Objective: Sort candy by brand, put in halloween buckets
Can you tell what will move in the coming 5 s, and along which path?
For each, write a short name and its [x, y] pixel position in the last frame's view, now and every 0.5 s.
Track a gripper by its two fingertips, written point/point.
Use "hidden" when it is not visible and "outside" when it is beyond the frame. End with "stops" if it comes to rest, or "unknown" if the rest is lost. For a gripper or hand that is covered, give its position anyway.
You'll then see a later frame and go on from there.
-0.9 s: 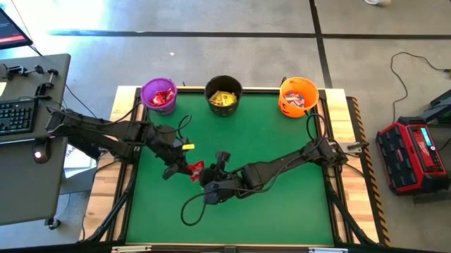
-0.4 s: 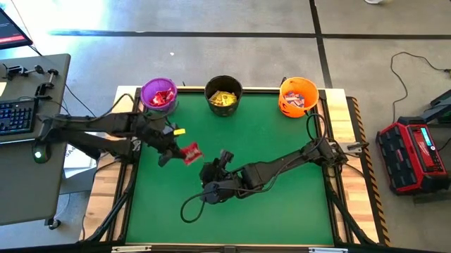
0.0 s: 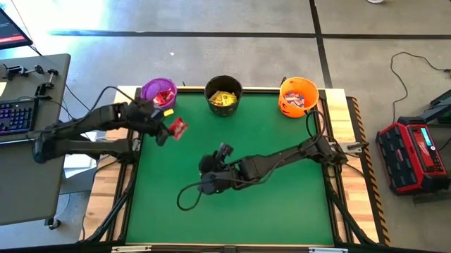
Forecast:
red candy packet: [178, 129] [165, 103] [164, 96] stops
robot's left gripper: [175, 134]/[175, 134] [161, 109]/[161, 109] [160, 100]/[160, 100] [160, 99]/[162, 100] [159, 95]/[162, 97] [151, 95]/[151, 95] [158, 99]/[158, 99] [165, 110]/[165, 110] [170, 115]/[170, 115] [178, 124]/[178, 124] [180, 127]/[180, 127]
robot's right gripper: [201, 167]/[206, 157] [200, 163]/[205, 154] [200, 161]/[205, 152] [199, 161]/[205, 152] [199, 157]/[203, 150] [196, 154]/[196, 153] [193, 151]/[193, 151] [193, 150]/[193, 150] [214, 146]/[214, 146] [252, 136]/[252, 136] [278, 127]/[278, 127]

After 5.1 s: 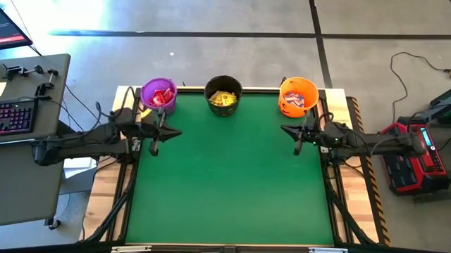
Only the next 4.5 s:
robot's left gripper: [182, 132]/[182, 132] [177, 139]/[177, 139] [177, 135]/[177, 135] [178, 131]/[178, 131] stops
robot's right gripper: [280, 126]/[280, 126] [285, 130]/[285, 130] [285, 129]/[285, 129] [290, 119]/[290, 119] stops

